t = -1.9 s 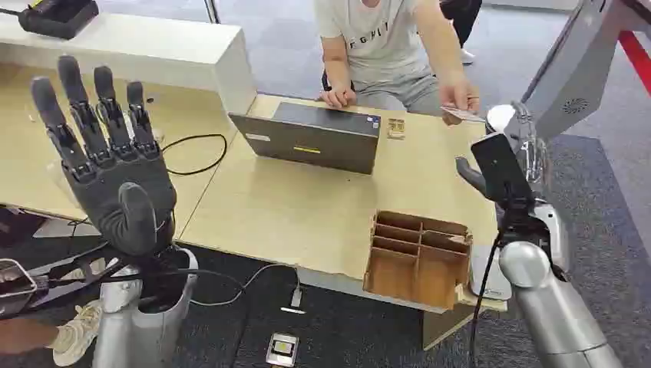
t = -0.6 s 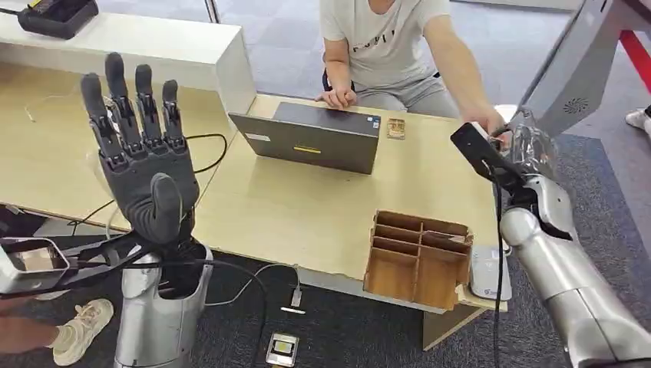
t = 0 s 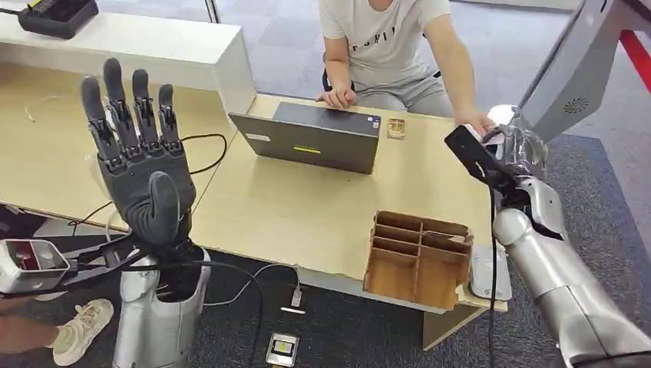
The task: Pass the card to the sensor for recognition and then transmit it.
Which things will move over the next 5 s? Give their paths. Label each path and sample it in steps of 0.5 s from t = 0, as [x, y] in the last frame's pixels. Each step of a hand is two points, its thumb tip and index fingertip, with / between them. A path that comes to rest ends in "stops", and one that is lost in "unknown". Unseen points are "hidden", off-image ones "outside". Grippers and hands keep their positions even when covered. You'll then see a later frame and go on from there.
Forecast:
white card: [491, 143] [527, 153] [580, 206] [558, 230] [541, 249] [534, 259] [526, 268] [513, 279] [497, 284] [492, 287] [492, 288]
left robot hand: [161, 175]/[88, 79] [156, 173]/[82, 87] [122, 180]/[32, 101] [103, 187]/[2, 107] [93, 189]/[0, 110] [90, 191]/[0, 112] [86, 193]/[0, 114] [85, 194]/[0, 112] [82, 192]/[0, 109] [77, 193]/[0, 108] [71, 195]/[0, 107]
right robot hand: [486, 148]/[485, 137] [521, 160]/[525, 146] [580, 211]/[584, 199] [566, 238]/[570, 226] [549, 256]/[553, 245] [539, 266]/[542, 255] [529, 276]/[531, 264] [511, 283]/[510, 271] [493, 289]/[490, 277] [488, 292]/[485, 281] [488, 293]/[485, 283]
human hand on the right: [478, 135]/[491, 135] [436, 133]/[442, 140] [431, 132]/[437, 140] stops

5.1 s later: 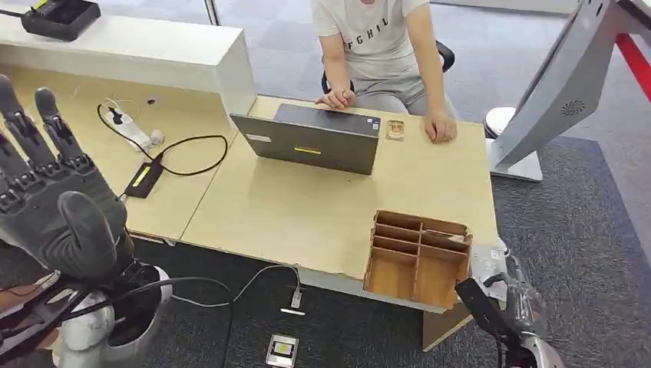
white card: [492, 287] [494, 285] [515, 265] [530, 220] [503, 175] [476, 130] [463, 127] [453, 123] [432, 98] [441, 83] [440, 110]
left robot hand: [69, 195]/[0, 107] [72, 199]/[0, 110] [78, 201]/[0, 110] [87, 201]/[1, 106] [99, 197]/[4, 95] [111, 193]/[7, 84] [121, 187]/[20, 77] [126, 181]/[27, 72] [125, 173]/[26, 70] [117, 168]/[13, 72] [112, 181]/[9, 93]
right robot hand: [488, 292]/[485, 282] [490, 290]/[488, 279] [510, 271]/[507, 259] [524, 229]/[520, 214] [501, 185]/[497, 169] [477, 141]/[473, 124] [459, 137]/[453, 122] [450, 142]/[450, 119] [437, 157]/[462, 98] [437, 174]/[470, 110] [443, 214]/[488, 154]
human hand on the right: [429, 132]/[436, 140] [429, 133]/[436, 141] [429, 132]/[436, 140] [431, 125]/[440, 137] [434, 106]/[450, 127] [438, 87]/[459, 118] [446, 106]/[456, 118] [442, 109]/[450, 114] [429, 91]/[437, 95] [434, 81]/[443, 87] [431, 109]/[444, 121]

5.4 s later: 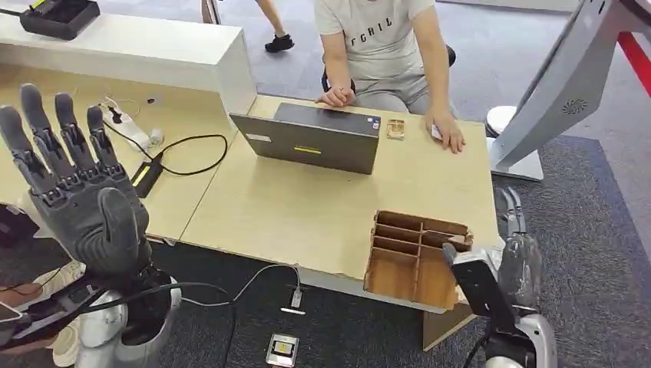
left robot hand: [109, 191]/[6, 109] [113, 195]/[15, 109] [113, 196]/[13, 105] [108, 193]/[6, 100] [111, 197]/[9, 100] [113, 200]/[10, 100] [116, 203]/[15, 101] [118, 198]/[19, 99] [117, 193]/[16, 96] [115, 191]/[16, 97] [113, 189]/[15, 98]
right robot hand: [448, 246]/[503, 190] [440, 253]/[489, 196] [431, 263]/[469, 201] [424, 256]/[454, 203] [420, 251]/[441, 212] [422, 251]/[421, 239] [422, 253]/[420, 243] [421, 250]/[423, 233] [423, 247]/[445, 206] [449, 236]/[491, 187] [465, 230]/[520, 173]

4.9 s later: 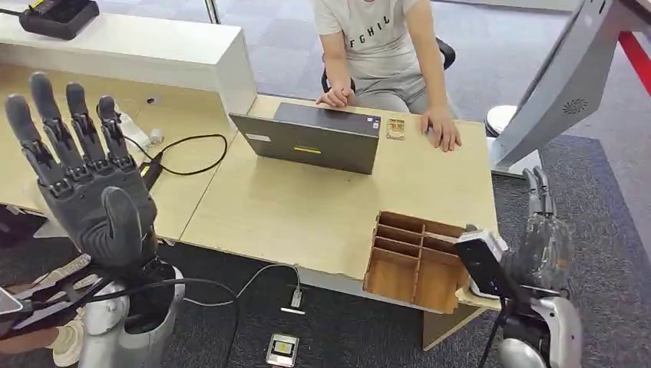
yellow patterned card: [446, 241] [446, 241] [446, 241] [446, 241] [446, 241] [446, 243] [447, 244] [448, 245] [448, 239] [456, 214] [474, 173]
left robot hand: [113, 190]/[15, 98] [105, 190]/[8, 101] [96, 198]/[0, 105] [96, 204]/[0, 107] [96, 206]/[0, 107] [96, 206]/[0, 106] [95, 204]/[0, 104] [99, 200]/[1, 101] [109, 198]/[8, 99] [119, 194]/[21, 94] [122, 184]/[25, 85]
right robot hand: [470, 227]/[527, 171] [449, 242]/[497, 181] [437, 249]/[473, 193] [433, 251]/[460, 207] [435, 251]/[456, 217] [438, 251]/[446, 232] [440, 251]/[439, 241] [440, 251]/[439, 240] [447, 245]/[447, 234] [466, 221]/[468, 209] [486, 183]/[488, 171]

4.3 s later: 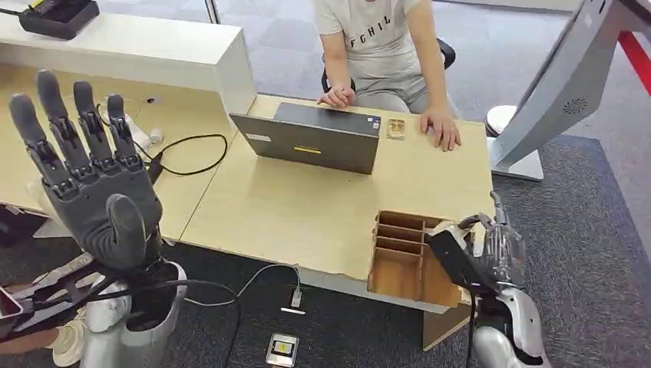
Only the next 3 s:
yellow patterned card: [449, 231] [467, 190] [485, 149] [479, 138] [468, 134] [457, 131] hidden
left robot hand: [118, 198]/[19, 98] [121, 188]/[23, 88] [124, 178]/[28, 79] [134, 175]/[46, 77] [146, 175]/[67, 76] [158, 174]/[88, 75] [157, 166]/[87, 75]
right robot hand: [458, 237]/[460, 225] [478, 198]/[480, 186] [497, 159]/[500, 148] [490, 148]/[493, 135] [475, 144]/[478, 129] [461, 140]/[464, 123] [448, 150]/[470, 101]
human hand on the right: [424, 131]/[437, 145] [424, 130]/[437, 144] [423, 129]/[436, 144] [429, 124]/[441, 138] [437, 118]/[447, 132] [445, 112]/[453, 126] [430, 103]/[442, 117]

